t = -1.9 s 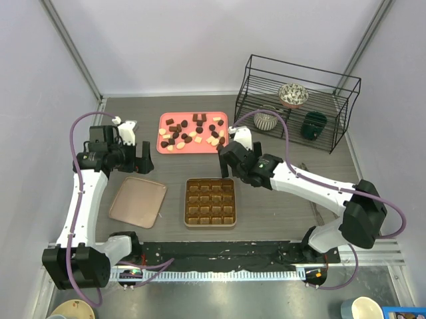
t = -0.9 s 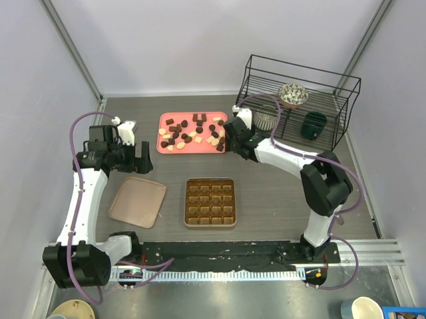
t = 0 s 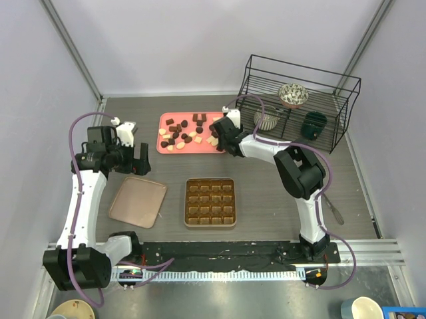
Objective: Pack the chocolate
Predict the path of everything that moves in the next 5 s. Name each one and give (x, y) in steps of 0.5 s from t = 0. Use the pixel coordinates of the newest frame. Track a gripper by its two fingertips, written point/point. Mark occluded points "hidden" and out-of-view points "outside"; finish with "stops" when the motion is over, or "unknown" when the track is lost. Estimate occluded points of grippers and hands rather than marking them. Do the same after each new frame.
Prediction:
pink tray of chocolates: (192, 132) (194, 136) (196, 139) (198, 142) (206, 152) (214, 161) stops
metal tongs: (319, 196) (319, 196) (319, 196) (319, 196) (319, 196) (319, 196) (319, 196) (319, 196) (318, 196) (310, 197) (310, 197)
brown rectangular chocolate: (170, 122) (171, 125) (173, 128) (175, 131) (182, 139) (190, 148) stops
robot's left gripper: (128, 164)/(150, 168) (126, 164)/(149, 168) (125, 164)/(148, 169) (124, 167)/(148, 171) (125, 167)/(148, 173) (127, 170)/(150, 177) (129, 171)/(150, 178) (128, 170)/(150, 179) (129, 171)/(150, 180) stops
robot's right gripper: (225, 144)/(236, 143) (226, 146)/(234, 145) (227, 147)/(229, 147) (235, 157)/(236, 157) (245, 173)/(246, 173) (249, 181)/(264, 181) (292, 164)/(310, 171) (305, 176)/(319, 181) (302, 183)/(312, 186) (300, 185)/(304, 186) (298, 184)/(299, 185)

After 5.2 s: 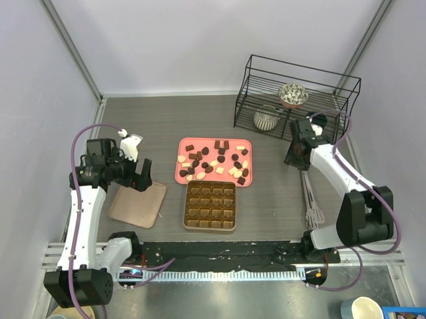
gold compartment box: (210, 206) (210, 206) (210, 206) (210, 206) (209, 206) (199, 207) (189, 209) (189, 209) (189, 209) (200, 209) (205, 209)
metal tongs: (310, 197) (309, 196) (309, 197) (300, 193) (280, 183) (236, 159) (224, 148) (227, 149) (233, 151) (240, 153) (247, 160)
robot's left gripper: (131, 173)/(151, 182) (131, 173)/(152, 182) (132, 173)/(152, 182) (131, 173)/(152, 182) (133, 173)/(153, 183) (141, 168)/(158, 179) (161, 165)/(168, 184) (144, 190)/(154, 205) (154, 191)/(162, 211) (163, 185)/(171, 205) (172, 184)/(181, 204)
robot's right gripper: (290, 165)/(299, 168) (299, 174)/(318, 181) (299, 183)/(318, 190) (300, 188)/(306, 190) (275, 173)/(277, 173) (231, 155)/(231, 155) (217, 141)/(217, 141) (222, 147)/(222, 147) (228, 150)/(228, 150) (235, 149)/(235, 149) (239, 152)/(239, 152)

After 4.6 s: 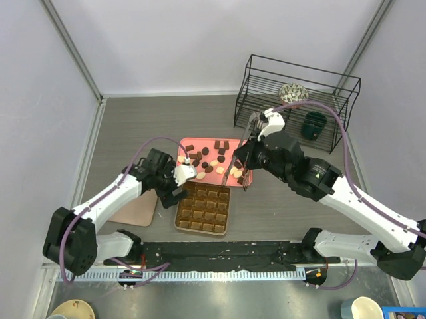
metal tongs: (242, 154) (249, 162) (250, 167) (244, 165) (238, 163) (235, 157) (228, 147) (215, 157) (208, 160) (207, 155) (206, 153)
robot's left gripper: (168, 183)/(177, 203) (168, 188)/(176, 208) (165, 195)/(173, 216) (168, 197)/(175, 218) (170, 200)/(176, 222) (171, 182)/(181, 205) (183, 171)/(189, 197) (191, 179)/(192, 204) (196, 181)/(193, 205) (198, 189)/(196, 200) (197, 195)/(197, 196)
robot's right gripper: (236, 152)/(236, 152) (240, 153)/(240, 153) (250, 171)/(250, 171) (243, 171)/(243, 171) (234, 164)/(234, 164) (234, 156)/(234, 156) (222, 146)/(222, 146) (207, 159)/(207, 159) (203, 165)/(203, 165) (201, 158)/(201, 158) (201, 164)/(203, 157)

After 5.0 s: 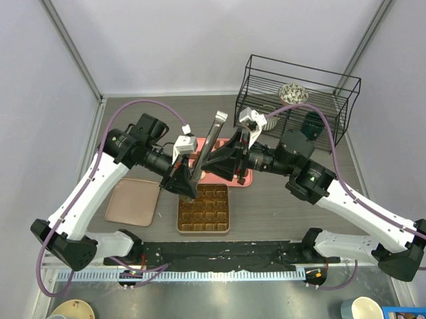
metal tongs: (206, 153) (201, 157) (197, 161) (195, 162) (194, 162) (197, 160) (207, 152) (213, 146) (205, 142) (198, 141) (194, 143)
robot's left gripper: (197, 195)/(197, 196) (190, 196)/(189, 197) (188, 200)/(188, 201) (188, 201)/(188, 202) (189, 201)/(188, 202) (188, 195)/(188, 202) (178, 177)/(182, 203) (158, 167)/(173, 191) (160, 164)/(175, 186) (168, 159)/(183, 181) (171, 159)/(182, 177)
robot's right gripper: (202, 166)/(204, 157) (208, 179)/(217, 158) (194, 171)/(201, 147) (186, 170)/(191, 148) (185, 163)/(188, 150) (187, 159)/(188, 155) (198, 150)/(200, 146) (206, 144)/(208, 141) (198, 138)/(201, 135) (191, 135)/(194, 134) (188, 139)/(190, 138)

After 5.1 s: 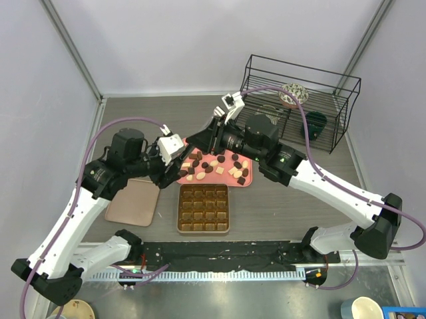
metal tongs: (194, 144) (193, 145) (193, 147) (196, 150) (196, 151) (197, 153) (206, 152) (207, 143) (196, 133) (192, 130) (190, 132)
robot's left gripper: (173, 161)/(181, 176) (175, 167)/(180, 176) (176, 170)/(181, 180) (179, 177)/(183, 186) (179, 178)/(183, 187) (179, 177)/(183, 187) (162, 157)/(179, 178) (143, 146)/(164, 151) (154, 162)/(159, 164) (150, 161)/(161, 164) (149, 162)/(161, 165)
robot's right gripper: (187, 139)/(190, 138) (187, 141)/(190, 140) (187, 143)/(191, 141) (188, 146)/(193, 143) (187, 149)/(194, 144) (187, 151)/(190, 149) (199, 151)/(201, 149) (203, 140)/(206, 139) (192, 126)/(195, 125) (186, 123)/(191, 121) (183, 125)/(193, 121)

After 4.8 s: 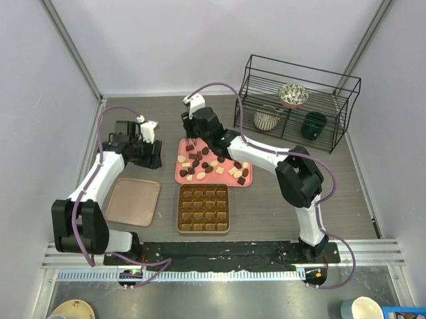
metal tongs: (191, 132) (189, 134) (189, 134) (192, 135) (194, 151) (193, 169) (189, 176) (188, 172) (213, 139) (212, 135) (210, 133)
brown rectangular chocolate: (190, 148) (188, 147) (190, 146) (193, 147) (192, 163) (189, 182) (188, 191) (187, 193) (187, 193) hidden hidden
robot's left gripper: (149, 161)/(161, 164) (149, 163)/(161, 166) (149, 164)/(160, 167) (148, 166)/(160, 170) (147, 168)/(158, 172) (147, 172)/(158, 176) (146, 174)/(157, 179) (148, 175)/(158, 181) (165, 191)/(171, 202) (170, 201)/(174, 213) (178, 210)/(180, 223)
robot's right gripper: (185, 126)/(192, 122) (183, 127)/(192, 122) (183, 130)/(192, 126) (186, 130)/(191, 127) (190, 143)/(195, 140) (187, 170)/(192, 166) (183, 174)/(190, 168) (181, 168)/(188, 163) (209, 133)/(217, 130) (207, 125)/(214, 123) (206, 127)/(214, 124)

